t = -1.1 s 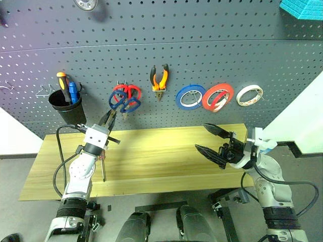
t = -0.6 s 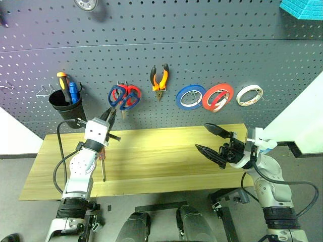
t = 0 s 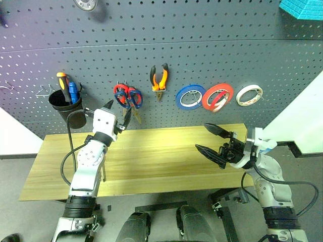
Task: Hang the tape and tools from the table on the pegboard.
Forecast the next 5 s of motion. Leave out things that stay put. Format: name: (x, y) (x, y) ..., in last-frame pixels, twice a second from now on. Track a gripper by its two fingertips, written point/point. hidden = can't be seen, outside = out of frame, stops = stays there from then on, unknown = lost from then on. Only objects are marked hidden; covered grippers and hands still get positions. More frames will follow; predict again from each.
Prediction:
blue-handled scissors: (130, 102) (125, 103) (120, 104) (120, 101) (118, 99) (116, 97) (114, 94) (115, 93) (123, 96) (132, 99) (133, 104)
red-handled screwdriver: (102, 159) (101, 160) (101, 160) (101, 156) (99, 154) (97, 153) (94, 153) (99, 154) (95, 147) (81, 135) (61, 97)
left gripper: (113, 100)/(131, 107) (109, 115)/(131, 126) (91, 145)/(114, 147) (86, 143)/(109, 143) (86, 143)/(105, 143) (87, 144)/(102, 144) (88, 145)/(98, 145) (96, 147)/(104, 148) (93, 139)/(101, 139) (77, 127)/(88, 129) (56, 90)/(69, 93)
right gripper: (195, 145)/(203, 124) (195, 145)/(203, 124) (188, 152)/(191, 127) (192, 163)/(194, 137) (194, 164)/(197, 138) (196, 163)/(199, 137) (197, 162)/(201, 136) (195, 155)/(199, 131) (193, 150)/(197, 127) (193, 147)/(196, 124) (191, 135)/(195, 114)

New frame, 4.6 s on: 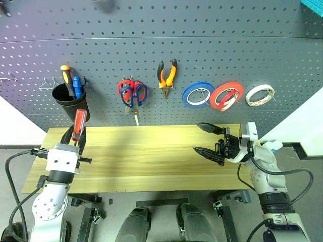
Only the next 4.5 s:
blue-handled scissors: (134, 99) (133, 105) (129, 106) (126, 106) (125, 106) (125, 106) (125, 105) (127, 107) (129, 107) (131, 110)
red-handled screwdriver: (78, 133) (57, 88) (55, 52) (66, 66) (67, 80) hidden hidden (77, 105) (77, 106) (81, 108)
left gripper: (74, 125)/(85, 127) (51, 81)/(65, 85) (49, 45)/(63, 49) (62, 59)/(73, 63) (66, 72)/(81, 76) (75, 67)/(99, 76) (83, 63)/(117, 77) (104, 115)/(128, 126) (96, 142)/(120, 148) (85, 152)/(109, 155)
right gripper: (193, 147)/(196, 124) (190, 132)/(195, 111) (190, 128)/(195, 108) (194, 131)/(201, 111) (197, 133)/(204, 113) (197, 133)/(204, 114) (196, 134)/(203, 114) (197, 132)/(211, 121) (211, 152)/(232, 149) (220, 155)/(242, 154)

